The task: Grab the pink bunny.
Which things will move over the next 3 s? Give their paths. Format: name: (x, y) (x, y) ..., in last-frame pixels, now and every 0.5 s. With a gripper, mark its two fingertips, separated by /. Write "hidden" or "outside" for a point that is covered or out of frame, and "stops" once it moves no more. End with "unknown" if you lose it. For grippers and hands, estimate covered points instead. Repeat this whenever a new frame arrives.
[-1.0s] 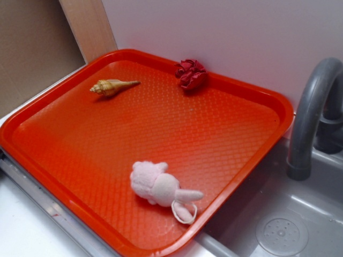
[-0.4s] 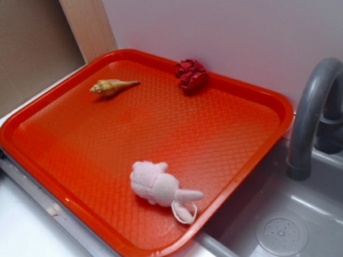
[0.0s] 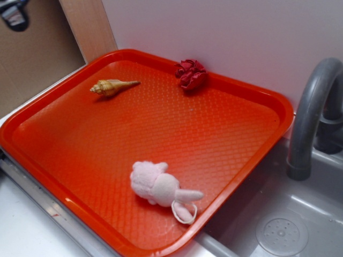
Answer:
pink plush bunny: (163, 189) (163, 189) (162, 190) (161, 191) (159, 193) (138, 144) (101, 61)
robot's right gripper: outside/(26, 12) (92, 33)/(67, 64) (126, 98)/(90, 131) (164, 155)/(131, 187) (173, 174)/(142, 202) (151, 160)/(134, 185) (91, 55)/(92, 70)

